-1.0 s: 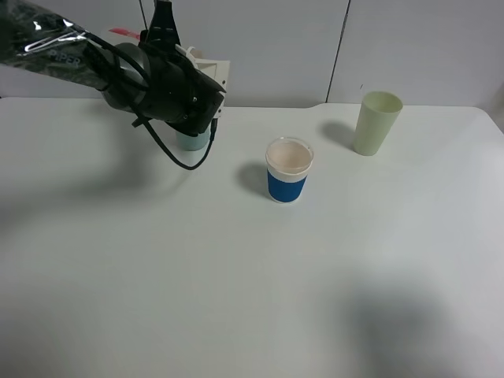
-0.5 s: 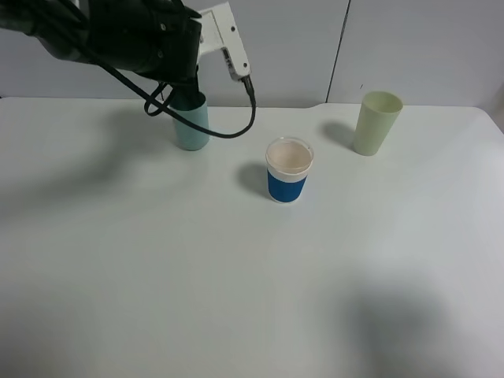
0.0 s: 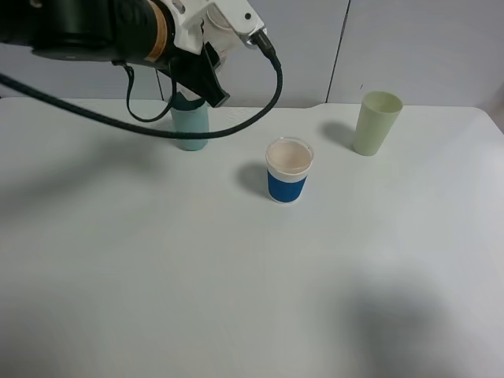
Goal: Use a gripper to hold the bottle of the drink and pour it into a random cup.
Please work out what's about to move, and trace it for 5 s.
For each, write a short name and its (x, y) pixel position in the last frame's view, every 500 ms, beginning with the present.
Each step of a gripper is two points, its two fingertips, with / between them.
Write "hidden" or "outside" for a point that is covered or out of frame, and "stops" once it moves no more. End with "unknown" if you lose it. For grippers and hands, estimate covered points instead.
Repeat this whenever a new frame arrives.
clear plastic drink bottle with label: (209, 38) (179, 89) (144, 133) (139, 181) (145, 190) stops
black robot gripper: (225, 99)/(211, 71) (186, 111)/(177, 88) (150, 141)/(141, 123) (146, 188)/(136, 170) (152, 196)/(142, 179) (164, 208)/(148, 176) (144, 199)/(125, 171) (115, 185)/(94, 167) (59, 166)/(41, 156) outside outside

